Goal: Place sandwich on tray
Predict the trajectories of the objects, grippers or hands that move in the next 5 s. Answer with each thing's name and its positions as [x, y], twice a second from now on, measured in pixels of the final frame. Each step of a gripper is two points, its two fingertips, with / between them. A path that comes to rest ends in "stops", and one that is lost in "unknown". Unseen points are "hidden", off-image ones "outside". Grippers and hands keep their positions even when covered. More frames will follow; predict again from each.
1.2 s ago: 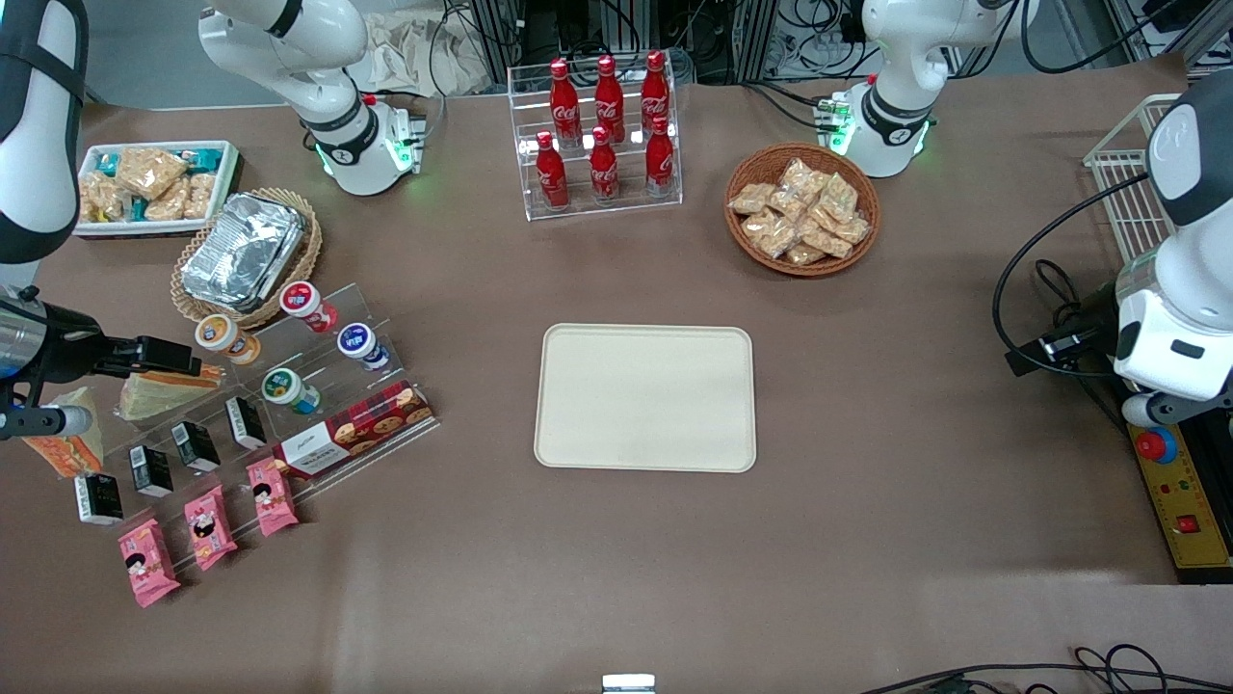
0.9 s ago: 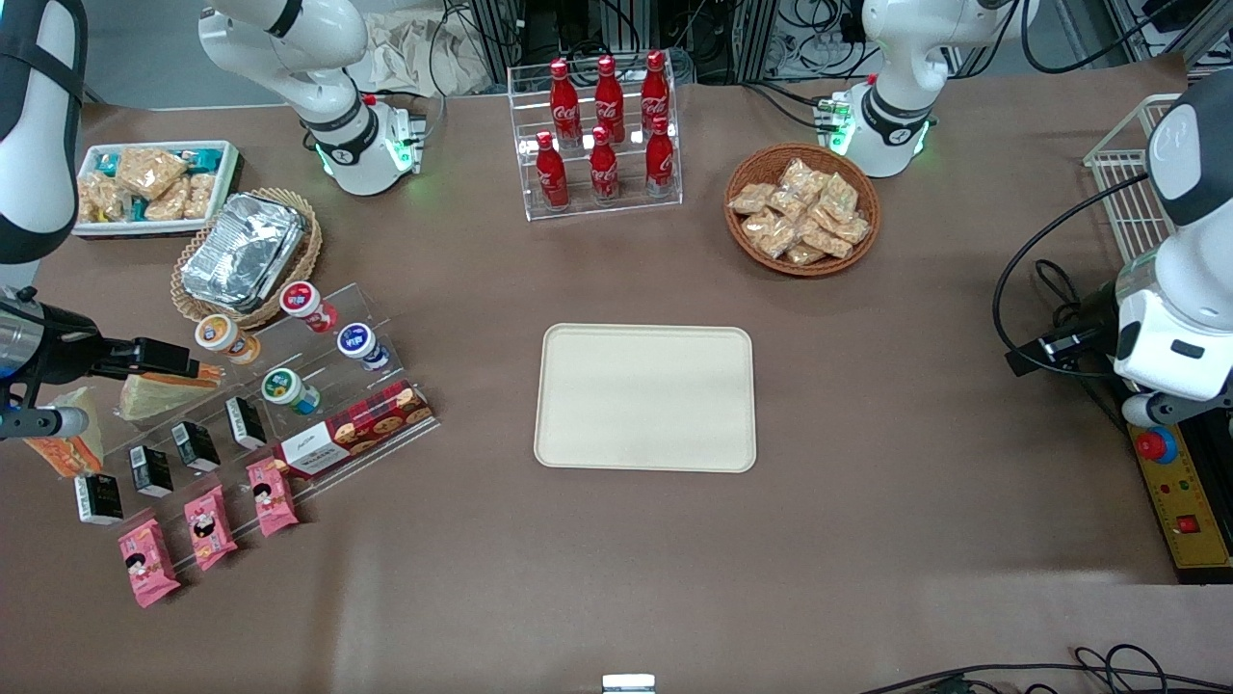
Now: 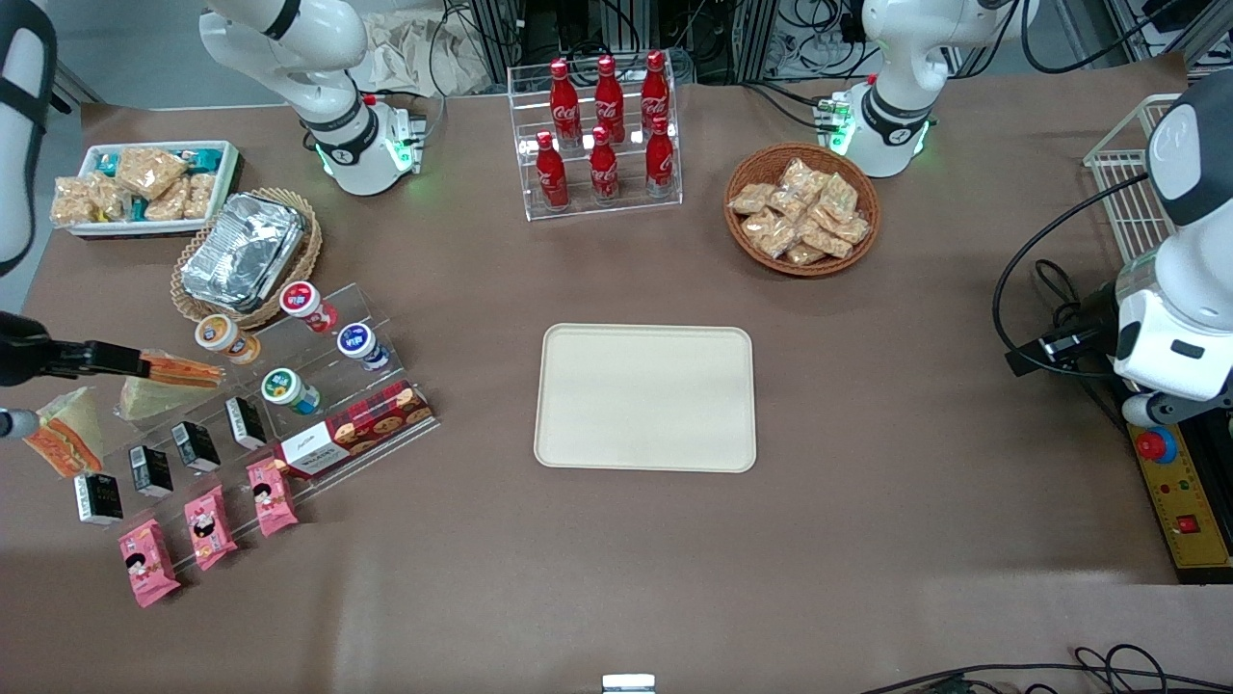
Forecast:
triangular sandwich: [64, 432] [64, 432] [64, 432] [64, 432] [64, 432] [63, 432] [67, 434] [185, 433] [302, 432] [433, 430] [586, 424]
gripper: [84, 372]/[149, 371] outside/[67, 362] outside/[41, 395] outside/[63, 406] [10, 438]/[76, 413] [34, 436]/[75, 419] [29, 433]/[56, 422] [28, 432]/[57, 416] [190, 443]/[215, 420] [424, 434]/[439, 410] [583, 422]/[590, 399]

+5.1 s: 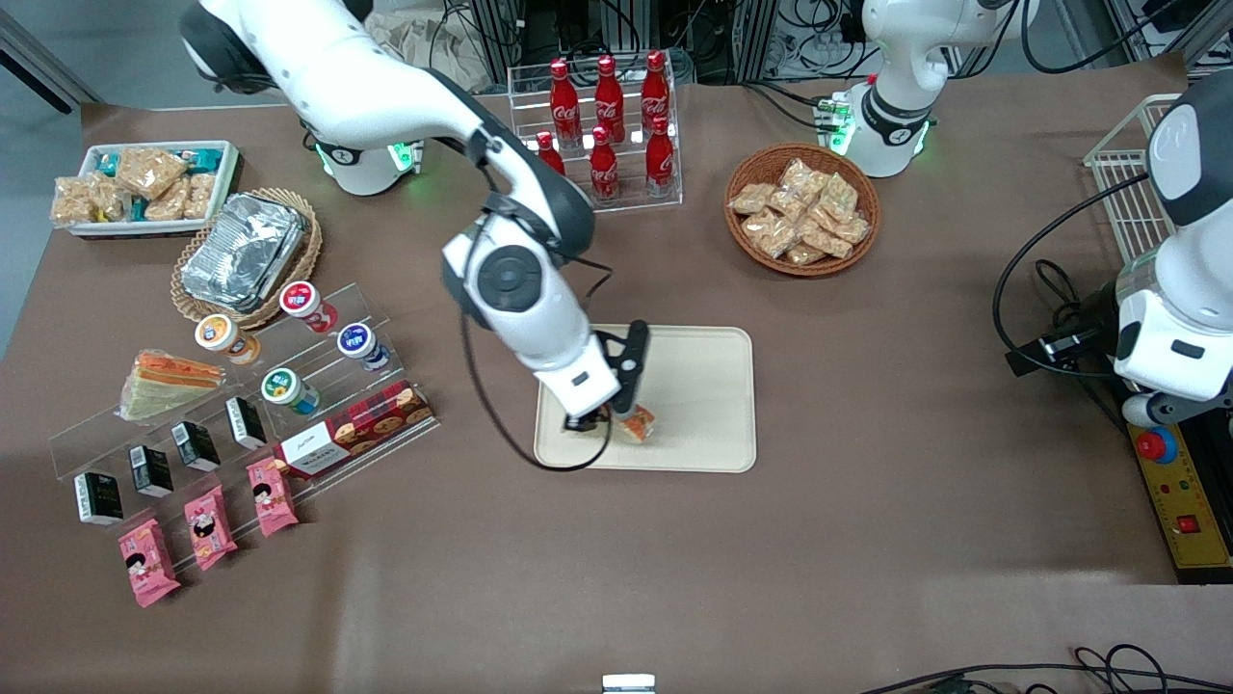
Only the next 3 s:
gripper: [602, 418]/[608, 396] [616, 425]/[621, 404] [611, 439]/[620, 403] [586, 456]/[617, 406] [447, 449]/[503, 410] [256, 409]/[327, 385] [136, 383]/[211, 366]

